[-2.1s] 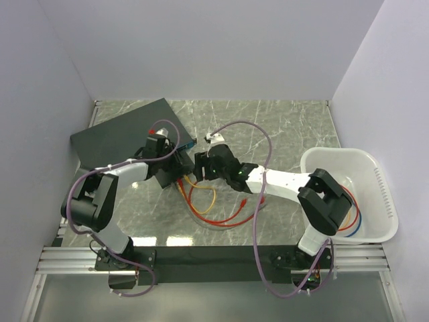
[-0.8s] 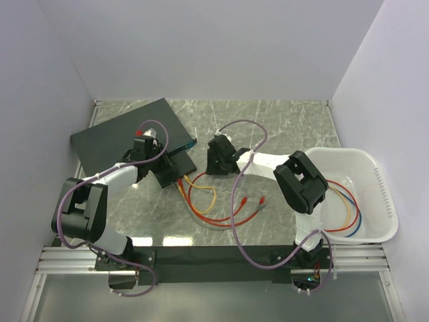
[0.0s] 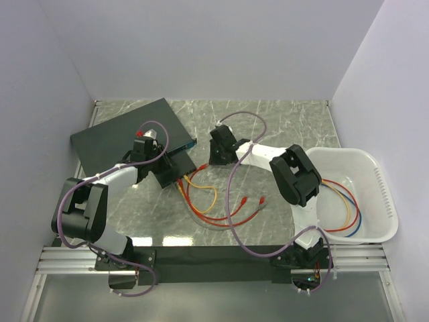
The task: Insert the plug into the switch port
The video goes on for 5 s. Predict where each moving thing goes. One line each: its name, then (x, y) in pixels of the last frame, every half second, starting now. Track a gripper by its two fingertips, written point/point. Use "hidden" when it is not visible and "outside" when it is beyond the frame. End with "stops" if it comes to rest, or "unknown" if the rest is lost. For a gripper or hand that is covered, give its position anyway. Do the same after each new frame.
short red ethernet cable: (210, 199) (210, 199) (210, 199) (210, 199) (210, 199) (210, 199) (210, 199) (212, 199) (226, 191) (239, 186) (244, 191)
yellow ethernet cable: (198, 195) (198, 195) (198, 195) (198, 195) (198, 195) (198, 195) (198, 195) (198, 195) (202, 197) (206, 198) (207, 199)
robot's right gripper: (209, 163)/(214, 163) (203, 165)/(214, 166) (202, 166)/(209, 167) (203, 166)/(203, 166) (206, 166)/(218, 167) (196, 176)/(210, 175) (195, 177)/(210, 175) (194, 177)/(202, 176) (202, 177)/(204, 177) (216, 167)/(217, 167) (221, 170)/(222, 170)

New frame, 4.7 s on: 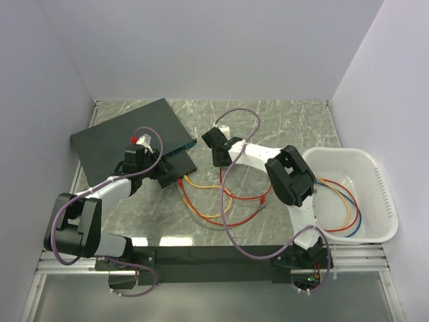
short red ethernet cable: (244, 185) (241, 195) (226, 203) (225, 200) (222, 195) (221, 192) (221, 190) (225, 185) (227, 185) (233, 186) (233, 186)
long red ethernet cable: (220, 210) (219, 211) (214, 215) (213, 216) (213, 216) (214, 216) (218, 214) (229, 208) stops
yellow ethernet cable: (207, 199) (205, 201) (198, 208) (200, 211) (200, 211) (201, 211) (204, 210) (212, 209) stops
gray ethernet cable: (217, 215) (215, 216) (210, 219) (210, 219) (210, 219) (210, 219) (215, 218) (226, 212) stops
robot's left gripper: (170, 169)/(173, 167) (172, 164)/(175, 162) (181, 160)/(184, 159) (179, 159)/(183, 158) (174, 159)/(177, 157) (172, 158)/(176, 156) (172, 158)/(175, 157) (170, 161)/(174, 159) stops
robot's right gripper: (221, 164)/(222, 164) (211, 171)/(212, 171) (198, 183)/(198, 183) (196, 193)/(197, 192) (193, 189)/(194, 188) (193, 188)/(194, 188) (195, 186)/(196, 185) (200, 182)/(201, 182) (198, 182)/(206, 175) (203, 178)/(210, 175) (198, 184)/(204, 182)

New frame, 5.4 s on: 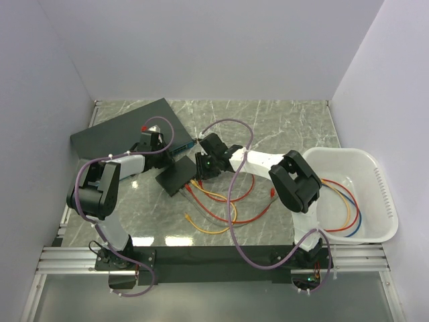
long red ethernet cable: (231, 207) (231, 207) (231, 207) (231, 207) (230, 208) (230, 208) (230, 208) (229, 208) (226, 207) (222, 210) (225, 211)
robot's left gripper: (171, 163)/(174, 162) (171, 163)/(174, 162) (171, 163)/(174, 162) (173, 161)/(176, 160) (177, 159)/(180, 158) (178, 159)/(181, 158) (178, 159)/(182, 158) (181, 158)/(185, 157) (183, 157)/(186, 156) stops

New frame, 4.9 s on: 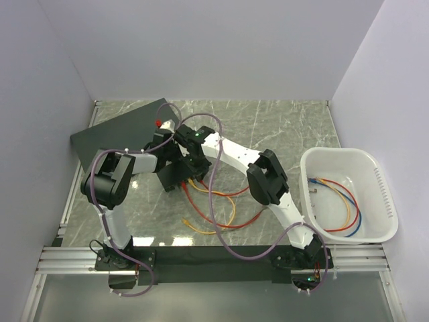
small black network switch: (177, 173) (180, 174) (182, 174) (183, 173) stops
short red ethernet cable: (230, 180) (232, 180) (233, 181) (236, 182) (239, 183) stops
long red ethernet cable: (224, 211) (228, 211) (232, 210) stops
gray ethernet cable: (222, 214) (226, 214) (229, 213) stops
robot's left gripper: (186, 156)/(189, 155) (186, 157)/(189, 156) (187, 156)/(189, 155) (188, 155)/(191, 154) (189, 154)/(192, 152) (189, 155)/(193, 154) (180, 155)/(187, 153) (166, 141)/(175, 138) (144, 157)/(155, 154) (129, 168)/(142, 164) (137, 170)/(149, 166)
robot's right gripper: (200, 180)/(201, 179) (203, 179)/(204, 178) (204, 178)/(205, 177) (203, 178)/(209, 174) (203, 173)/(212, 169) (205, 168)/(216, 165) (207, 169)/(217, 165) (213, 190)/(223, 185) (211, 179)/(222, 175) (216, 116)/(230, 128) (215, 114)/(230, 130)

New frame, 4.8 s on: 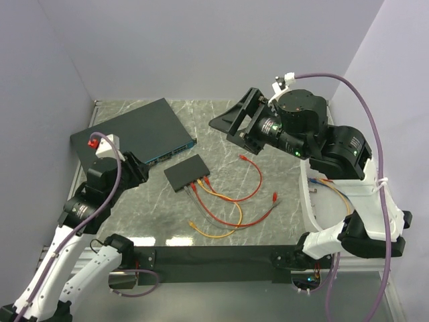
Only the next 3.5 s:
robot's left gripper: (137, 169)/(148, 165) (138, 170)/(150, 167) (140, 178)/(151, 175) stops
robot's right gripper: (211, 121)/(227, 135) (206, 105)/(222, 124) (208, 97)/(222, 119) (209, 93)/(222, 116) (210, 112)/(225, 132) (223, 171)/(237, 178) (239, 200)/(253, 200) (248, 201)/(261, 198)

